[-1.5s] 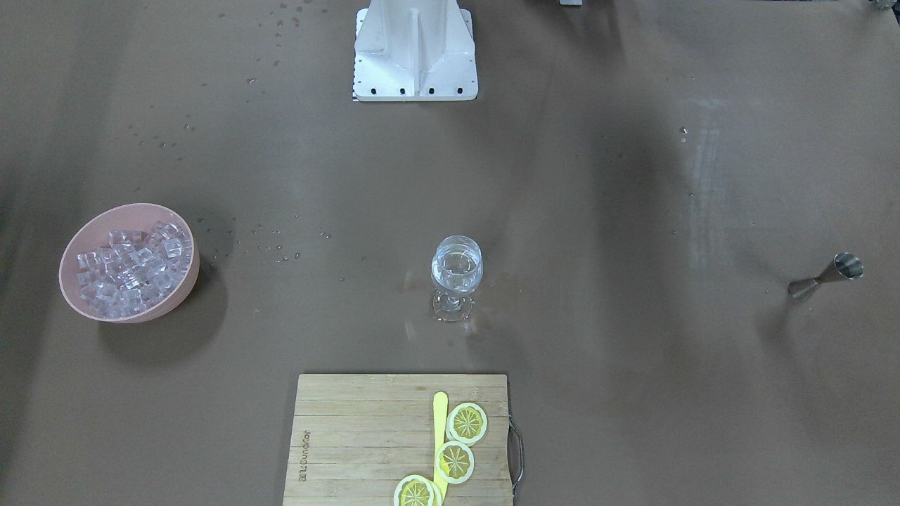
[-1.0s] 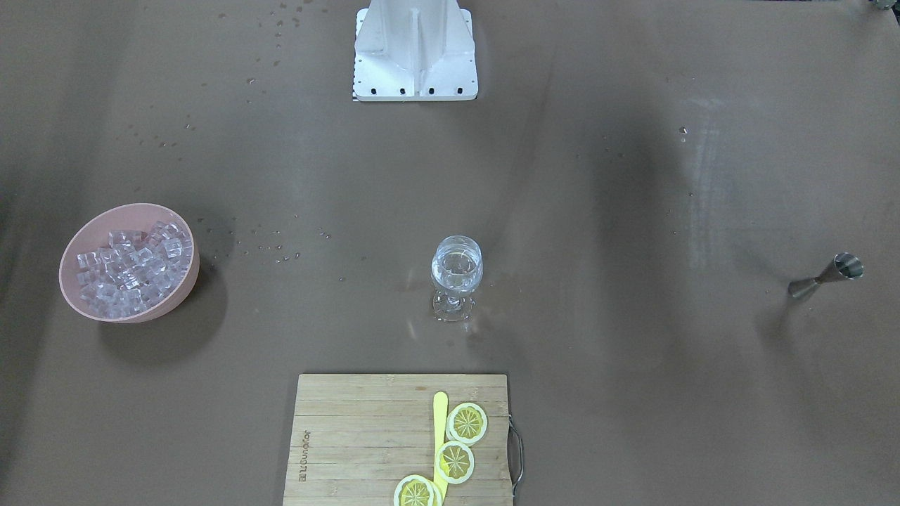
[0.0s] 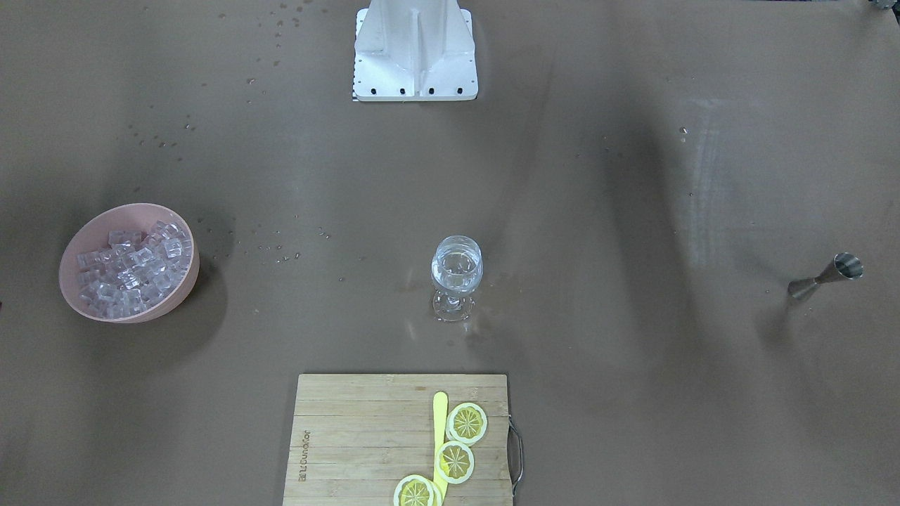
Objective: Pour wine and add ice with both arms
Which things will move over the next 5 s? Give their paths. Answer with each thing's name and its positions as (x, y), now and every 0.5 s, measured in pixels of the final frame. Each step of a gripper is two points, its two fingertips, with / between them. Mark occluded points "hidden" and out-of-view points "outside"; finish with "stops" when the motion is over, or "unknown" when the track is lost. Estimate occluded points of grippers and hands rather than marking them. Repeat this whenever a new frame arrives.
robot's left gripper: outside outside outside/(881, 232) (892, 228)/(851, 236) (892, 236)/(850, 243) (869, 242)/(825, 248) (862, 248)/(816, 254) (849, 257)/(803, 263) (849, 266)/(804, 271) (848, 271)/(805, 277) (841, 276)/(800, 282)
robot's right gripper: (7, 308)/outside (100, 260)/(37, 259) (140, 231)/(82, 232) (155, 228)/(121, 230) (166, 240)/(132, 245) (164, 246)/(132, 251) (151, 249)/(145, 250) (143, 250)/(143, 250) (151, 251)/(129, 254) (158, 249)/(120, 255) (155, 250)/(130, 254)

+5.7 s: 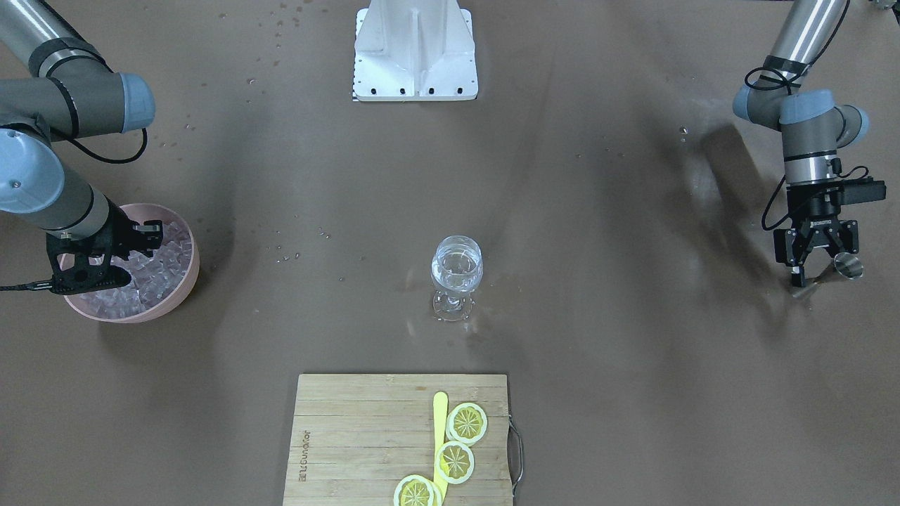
steel jigger: (825, 277) (825, 277) (825, 277) (825, 277) (825, 277) (825, 278) (821, 277) (805, 272) (729, 267) (639, 262) (578, 235)
clear ice cube: (143, 264) (140, 264) (137, 263) (124, 258) (110, 253) (103, 255) (97, 257) (96, 257) stops
robot's left gripper: (838, 280)/(799, 286) (835, 283)/(802, 289) (832, 287)/(803, 291) (832, 288)/(809, 292) (832, 290)/(814, 293) (828, 291)/(817, 292) (824, 292)/(813, 294) (805, 292)/(793, 293) (772, 290)/(756, 292) (649, 292)/(632, 294) (592, 266)/(577, 268)
robot's right gripper: (155, 251)/(133, 255) (154, 252)/(137, 254) (154, 253)/(136, 256) (138, 247)/(120, 250) (130, 245)/(111, 248) (121, 249)/(102, 252) (118, 250)/(98, 253) (119, 250)/(99, 253) (120, 250)/(99, 253) (119, 251)/(99, 253) (112, 253)/(91, 255)

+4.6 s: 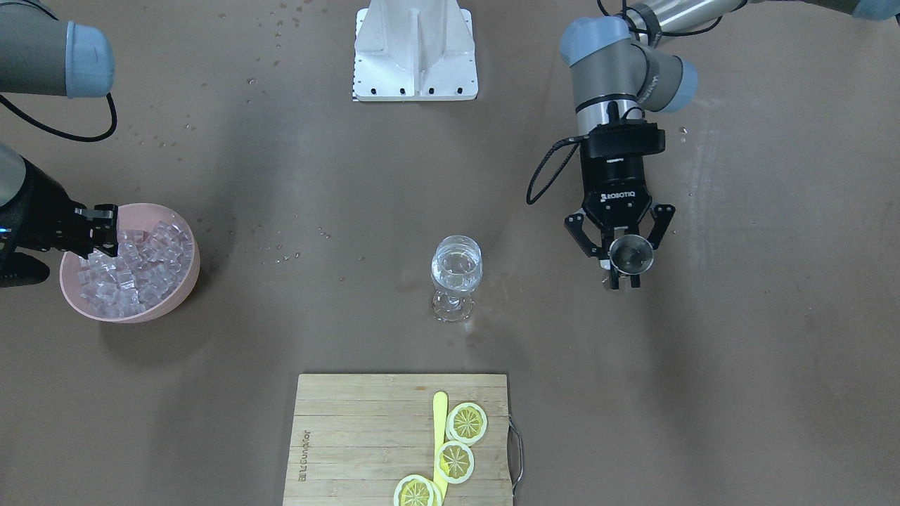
steel jigger: (627, 261) (571, 231) (552, 223) (538, 219) (523, 220) (519, 227) stops
robot's left gripper: (638, 289)/(622, 291) (585, 262)/(569, 264) (567, 249)/(553, 252) (549, 238)/(535, 241) (537, 240)/(524, 244) (527, 250)/(515, 254) (534, 249)/(522, 253) (531, 245)/(519, 249) stops

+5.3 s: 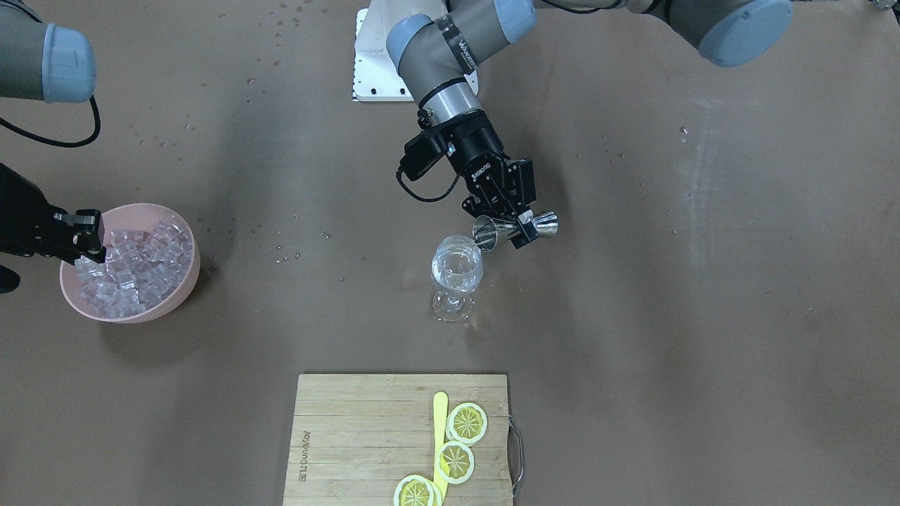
steel jigger: (513, 228) (507, 226) (504, 226) (530, 237) (666, 255) (786, 273) (857, 287) (877, 278) (867, 274) (851, 272) (842, 272)
clear ice cube: (83, 263) (83, 264) (83, 264) (84, 266) (146, 258) (233, 250) (373, 241) hidden hidden hidden hidden
robot's left gripper: (534, 242)/(525, 246) (532, 239)/(523, 244) (521, 239)/(511, 244) (550, 255)/(537, 259) (652, 276)/(636, 279) (796, 295)/(781, 297) (856, 309)/(844, 310) (879, 292)/(868, 293) (869, 288)/(858, 289) (848, 287)/(837, 288) (843, 288)/(831, 289)
robot's right gripper: (106, 257)/(86, 259) (106, 258)/(85, 260) (107, 258)/(87, 260) (108, 260)/(88, 262) (140, 257)/(120, 258) (248, 235)/(228, 235) (385, 231)/(366, 230) (483, 251)/(464, 249) (486, 261)/(467, 259) (478, 259)/(460, 258) (466, 254)/(447, 253)

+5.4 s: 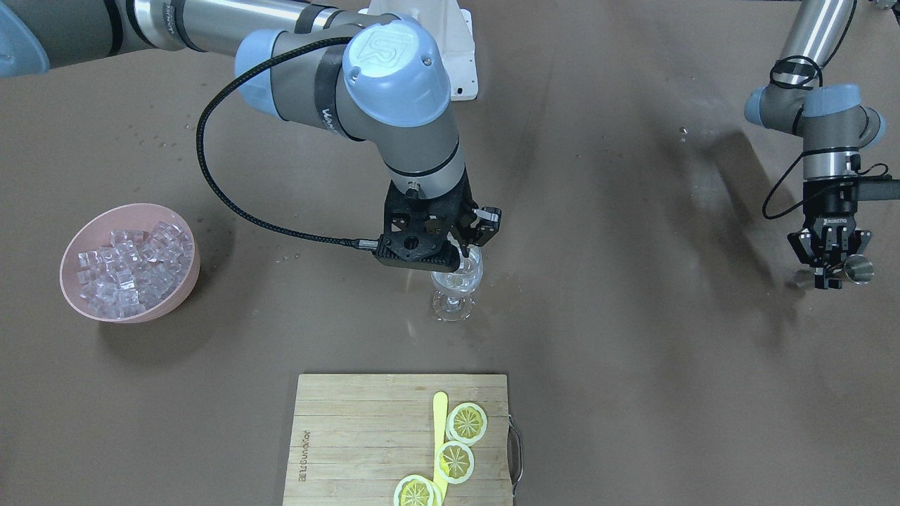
robot's left gripper: (834, 288)/(823, 289) (826, 287)/(815, 287) (827, 287)/(815, 287) (843, 279)/(798, 281) (849, 271)/(801, 272) (868, 269)/(820, 269) (892, 269)/(842, 269) outside/(877, 254) outside outside outside
robot's right gripper: (468, 252)/(449, 251) (472, 248)/(454, 246) (489, 245)/(436, 240) (442, 264)/(379, 262) (295, 305)/(230, 305) (96, 340)/(26, 340) outside outside outside outside outside

